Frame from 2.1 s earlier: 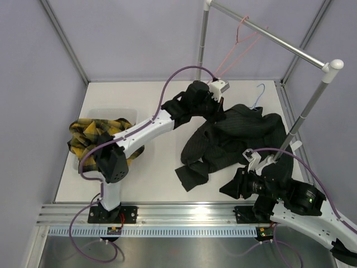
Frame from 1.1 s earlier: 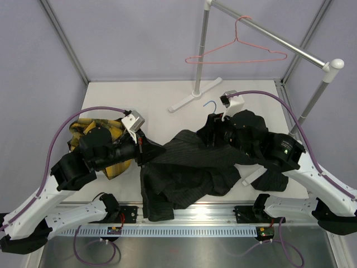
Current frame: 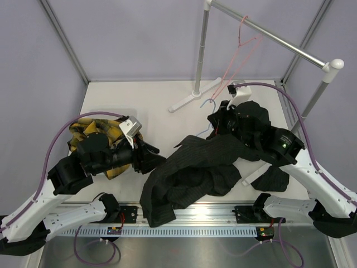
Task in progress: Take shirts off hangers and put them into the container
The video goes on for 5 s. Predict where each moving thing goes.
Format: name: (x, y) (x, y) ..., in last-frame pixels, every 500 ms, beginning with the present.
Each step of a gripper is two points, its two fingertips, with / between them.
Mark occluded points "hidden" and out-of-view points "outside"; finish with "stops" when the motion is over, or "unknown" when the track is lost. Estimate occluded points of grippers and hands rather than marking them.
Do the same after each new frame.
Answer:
black pinstriped shirt: (208, 169) (212, 161) (215, 159) (219, 157) (219, 164) (220, 169) (220, 169) (220, 170) (218, 172) stops
blue wire hanger: (214, 136) (229, 125) (242, 125) (255, 125) (233, 130) (215, 135) (214, 136) (212, 137) (195, 126) (202, 109) (248, 94)
robot's left gripper: (160, 151)/(166, 159) (164, 164)/(165, 165) (152, 158)/(152, 158) (152, 156)/(152, 156) (165, 157)/(168, 160) (151, 142)/(155, 158) (168, 155)/(170, 169) (173, 154)/(176, 168) (162, 147)/(162, 147) (157, 135)/(157, 135) (226, 102)/(226, 103)
robot's right gripper: (211, 116)/(211, 116) (232, 100)/(232, 100) (264, 91)/(264, 91) (281, 105)/(281, 105) (262, 97)/(262, 97) (233, 110)/(233, 110) (220, 109)/(220, 109) (218, 108)/(218, 108) (214, 112)/(233, 108) (227, 147)/(227, 147) (230, 168)/(230, 168)

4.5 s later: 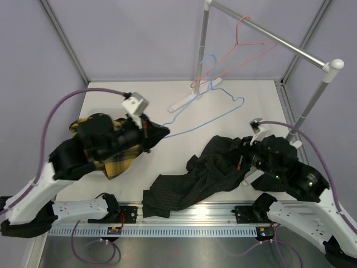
blue wire hanger: (203, 107) (252, 93) (265, 87) (266, 76) (260, 79) (252, 85) (261, 83) (262, 82) (262, 77) (254, 82) (270, 71)
robot's left gripper: (170, 130)/(170, 130) (231, 99)/(231, 99) (237, 95)/(237, 96) (238, 86)/(238, 86) (229, 91)/(230, 91) (228, 85)/(228, 85) (237, 84)/(238, 84) (237, 82)/(238, 83) (234, 78)/(234, 79) (220, 90)/(221, 91) (202, 114)/(218, 128)
robot's right gripper: (223, 154)/(223, 154) (232, 167)/(232, 167) (239, 164)/(239, 164) (236, 164)/(236, 164) (232, 162)/(232, 162) (230, 162)/(230, 162) (230, 162)/(230, 162) (228, 163)/(228, 163) (228, 162)/(228, 162) (227, 162)/(227, 162) (233, 153)/(249, 150)

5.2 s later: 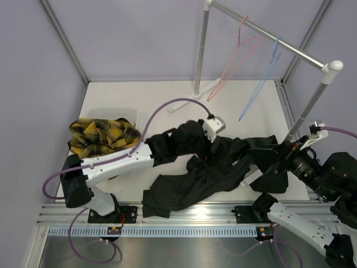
black pinstriped shirt: (218, 172) (218, 172) (213, 157) (185, 133) (141, 126) (137, 125) (141, 124) (152, 121) (156, 121) (149, 123) (163, 132)
blue wire hanger: (264, 78) (269, 76) (263, 76) (250, 74) (247, 68) (254, 72) (256, 75) (254, 76) (263, 82) (257, 75) (264, 76)
robot's left gripper: (209, 141)/(223, 157) (226, 153)/(238, 170) (229, 156)/(229, 156) (88, 71)/(88, 71) (123, 75)/(123, 75) (116, 70)/(116, 70) (146, 54)/(147, 54) (148, 50)/(148, 50) (154, 50)/(154, 50) (153, 60)/(153, 61) (93, 88)/(114, 87)
robot's right gripper: (248, 149)/(264, 145) (266, 160)/(281, 156) (268, 162)/(284, 159) (227, 145)/(243, 138) (209, 134)/(220, 121) (177, 144)/(185, 128) (161, 147)/(173, 128) (168, 130)/(187, 114) (160, 137)/(176, 119) (156, 116)/(156, 116) (172, 120)/(172, 120)

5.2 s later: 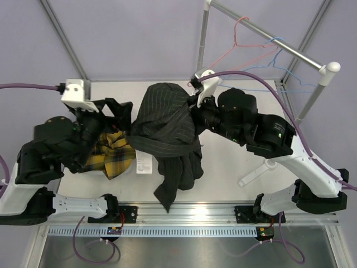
black pinstriped shirt: (169, 136) (183, 151) (175, 144) (176, 163) (178, 178) (180, 184) (185, 187) (174, 183) (145, 135) (111, 90) (135, 89)
blue wire hanger: (268, 76) (259, 78) (259, 81) (263, 78) (263, 80) (263, 80) (263, 79) (260, 82) (259, 80) stops
robot's left gripper: (105, 101)/(131, 103) (93, 107)/(114, 112) (163, 135)/(174, 152) (155, 137)/(161, 161) (168, 152)/(169, 179) (182, 155)/(184, 181) (188, 170)/(188, 174) (174, 163)/(175, 167) (128, 118)/(131, 120) (81, 73)/(86, 74) (120, 54)/(124, 56)
robot's right gripper: (178, 115)/(178, 115) (188, 134)/(188, 134) (179, 121)/(179, 121) (182, 149)/(182, 149) (182, 167)/(182, 167) (184, 169)/(184, 169) (189, 170)/(189, 170) (195, 174)/(200, 149) (200, 167)/(214, 150) (204, 173)/(218, 158) (204, 172)/(218, 157)

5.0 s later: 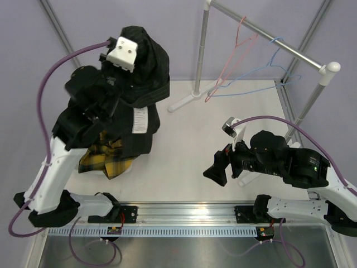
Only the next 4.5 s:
black pinstriped shirt: (137, 89) (125, 88) (104, 85) (100, 106) (80, 93) (84, 96) (106, 117) (110, 130) (110, 132) (110, 134)
robot's left gripper: (124, 56)/(128, 58) (93, 53)/(97, 54) (77, 67)/(81, 66) (70, 98)/(74, 97) (47, 77)/(51, 76) (49, 79)/(53, 78) (100, 113)/(103, 113) (99, 136)/(101, 135) (90, 139)/(110, 131) (83, 142)/(103, 132)
robot's right gripper: (204, 172)/(218, 157) (203, 175)/(217, 160) (203, 175)/(217, 161) (206, 177)/(219, 162) (208, 177)/(221, 162) (207, 177)/(220, 162) (206, 179)/(218, 163) (204, 179)/(216, 164) stops

